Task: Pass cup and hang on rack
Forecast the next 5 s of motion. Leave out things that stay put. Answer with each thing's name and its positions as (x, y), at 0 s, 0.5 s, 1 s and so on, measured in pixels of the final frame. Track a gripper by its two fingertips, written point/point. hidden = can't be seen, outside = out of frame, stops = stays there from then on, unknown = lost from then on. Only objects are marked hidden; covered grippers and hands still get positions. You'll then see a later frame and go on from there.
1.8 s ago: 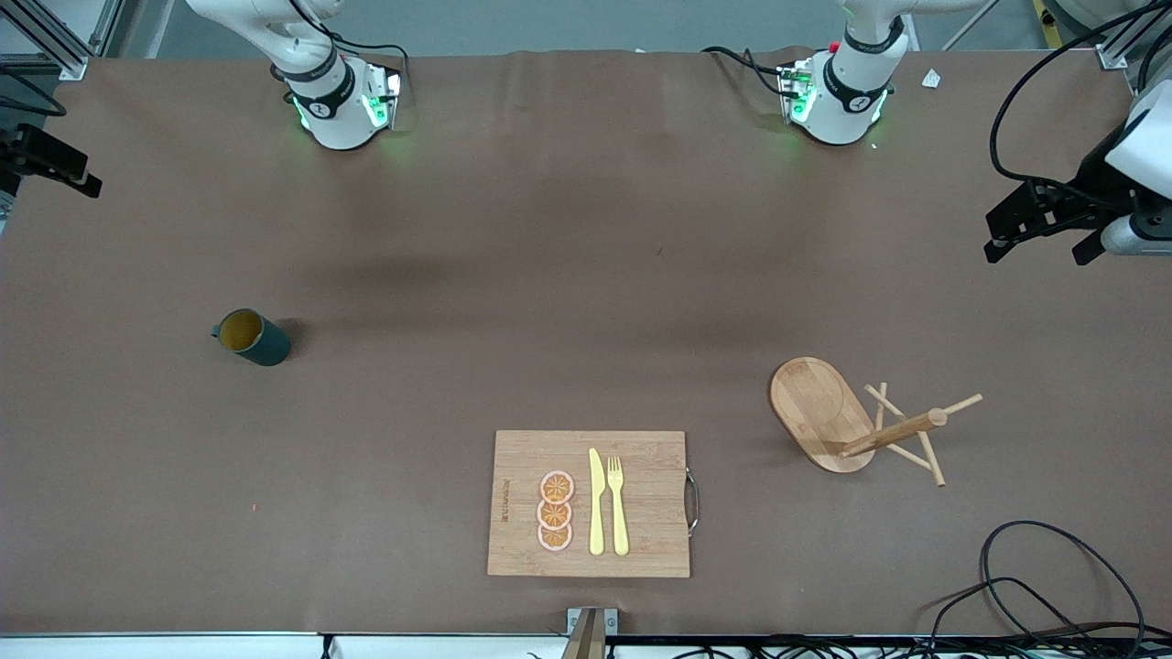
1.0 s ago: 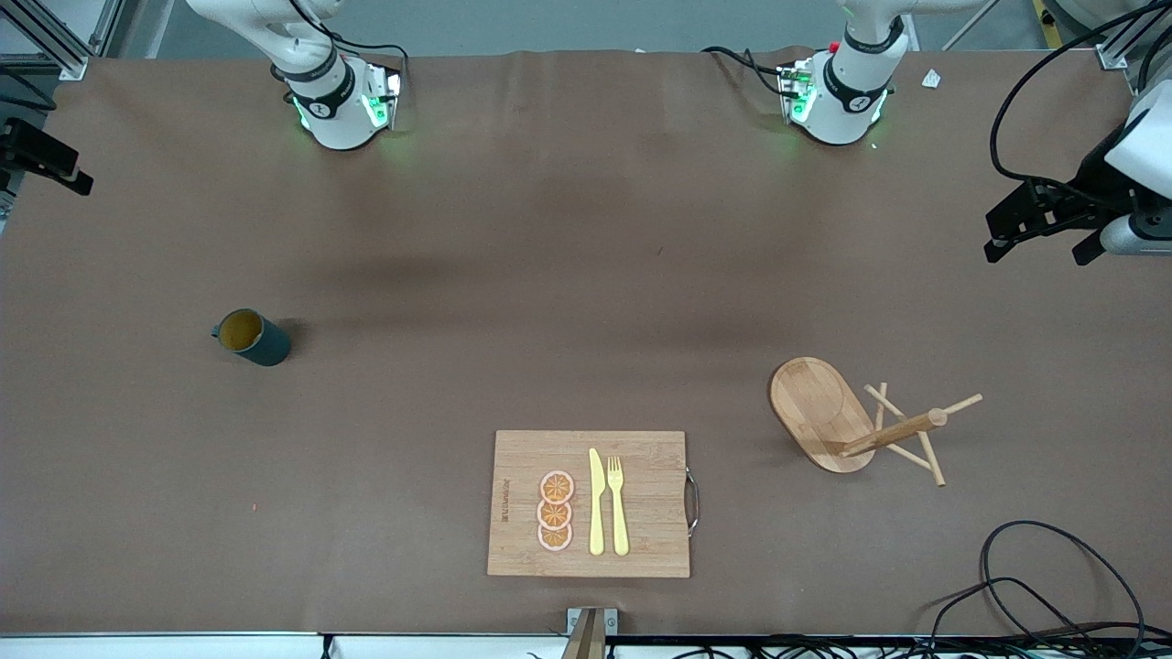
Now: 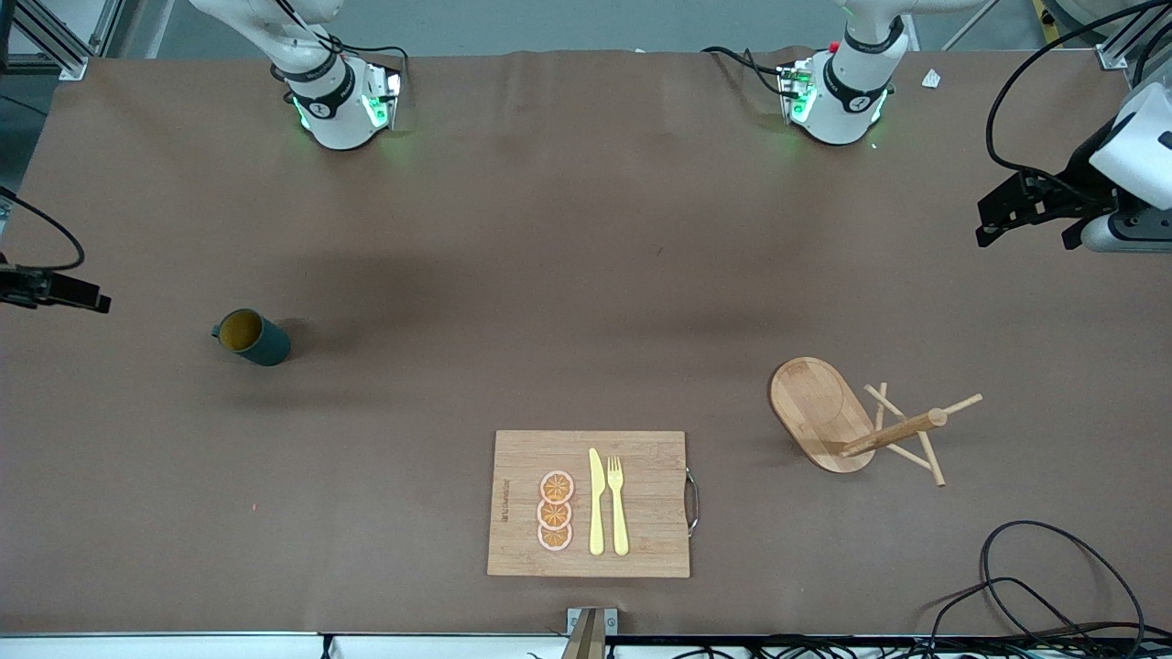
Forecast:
dark teal mug: (253, 337) (253, 337) (253, 337) (253, 337) (311, 333) (368, 330) (486, 308) (569, 307) (609, 311) stops
robot's left gripper: (983, 241)/(1062, 243) (978, 242)/(1057, 244) (980, 252)/(1059, 254) (980, 258)/(1059, 261) (979, 258)/(1059, 261) (979, 259)/(1059, 261) (979, 259)/(1059, 261) (979, 259)/(1059, 261) (983, 260)/(1064, 261) (975, 269)/(1051, 262) (897, 275)/(963, 250)
robot's right gripper: (37, 301)/(103, 305) (116, 353)/(173, 342) (180, 353)/(228, 333) (214, 355)/(248, 340) (242, 345)/(244, 344) (337, 335)/(339, 334) (463, 309)/(466, 309) (550, 301)/(552, 301) (587, 310)/(589, 310) (585, 307)/(590, 306) (573, 306)/(598, 305)

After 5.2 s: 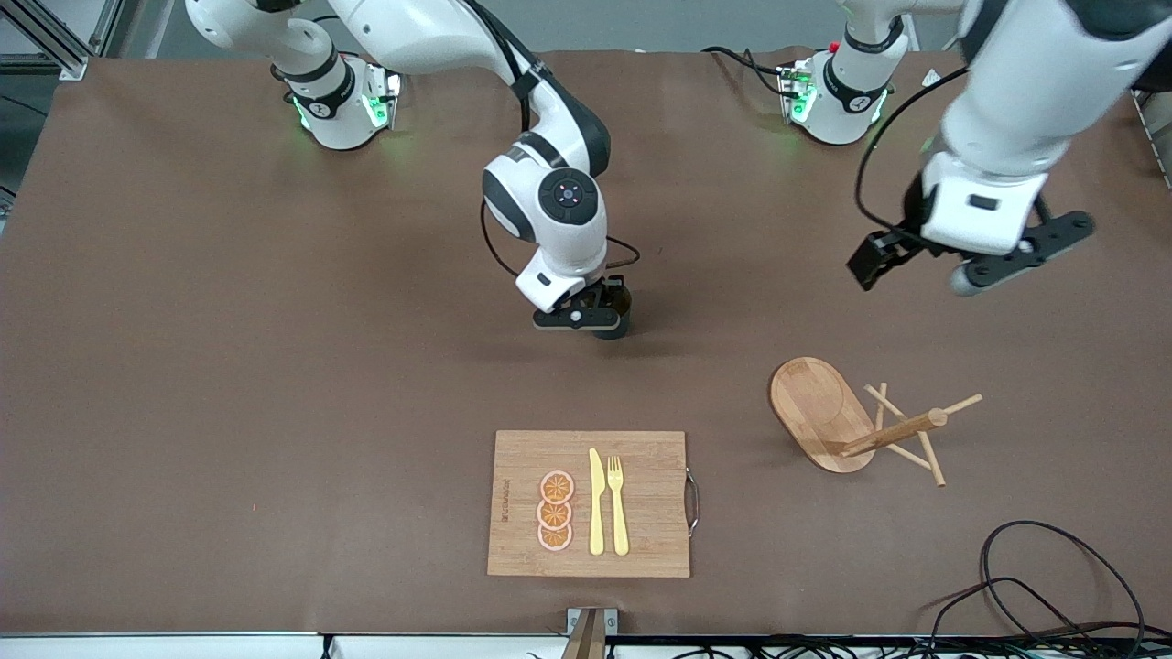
dark teal mug: (608, 309) (608, 309) (608, 309) (608, 309) (608, 309) (608, 309) (608, 310) (607, 311) (609, 315) (623, 320) (641, 324)
robot's left gripper: (866, 284)/(930, 253) (751, 296)/(806, 258) (636, 284)/(682, 246) (582, 278)/(621, 244) (572, 290)/(607, 258) (575, 311)/(608, 280) (575, 312)/(605, 285) (582, 309)/(596, 296) (582, 310)/(589, 303) (580, 305)/(588, 295) (602, 302)/(610, 292)
robot's right gripper: (562, 308)/(599, 307) (422, 323)/(481, 321) (219, 329)/(285, 324) (99, 310)/(168, 309) (43, 305)/(116, 305) (53, 303)/(126, 302) (57, 283)/(129, 286) (46, 253)/(121, 256) (19, 218)/(98, 221) (14, 194)/(94, 198) (9, 182)/(89, 185)

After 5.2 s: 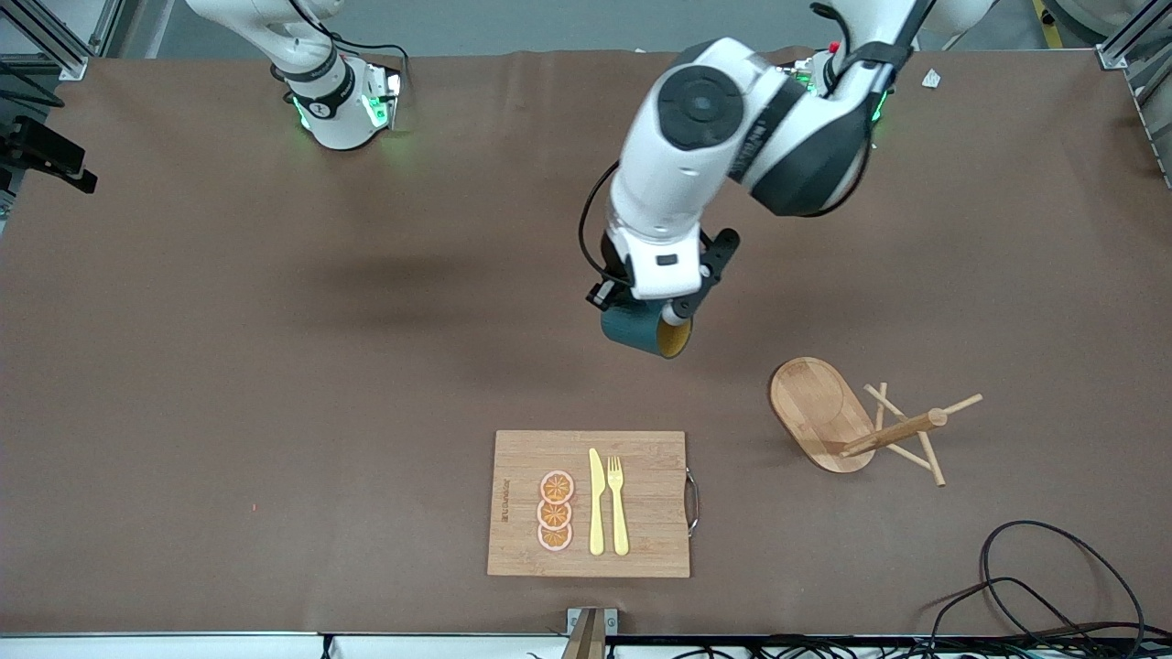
dark teal mug: (646, 326) (680, 330) (760, 333) (840, 346) (867, 362) (881, 377) (863, 406) stops
robot's left gripper: (606, 300)/(614, 289) (647, 304)/(654, 293) (738, 308)/(744, 298) (837, 318)/(841, 309) (871, 330)/(872, 322) (890, 347)/(889, 340) (892, 355)/(889, 338) (947, 362)/(939, 329) (992, 305)/(1018, 281) (991, 247)/(1062, 239) (979, 257)/(1053, 251)

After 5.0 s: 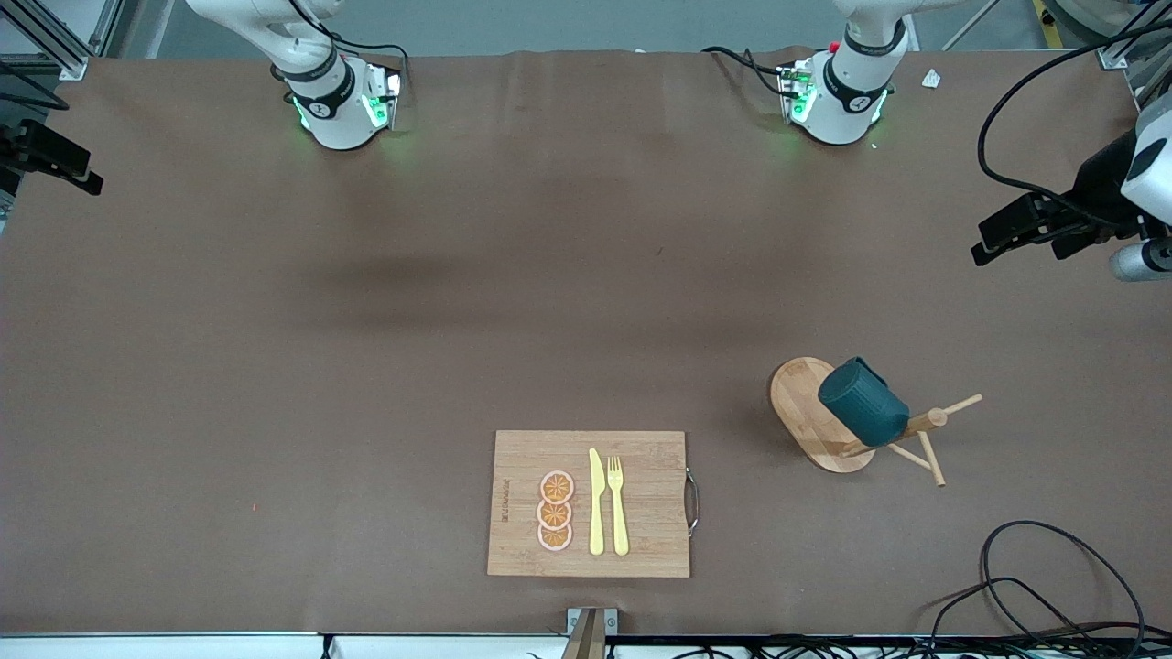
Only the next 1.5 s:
robot's left gripper: (979, 258)/(1052, 252) (988, 259)/(1062, 251) (1021, 249)/(1104, 246) (1018, 247)/(1102, 245)

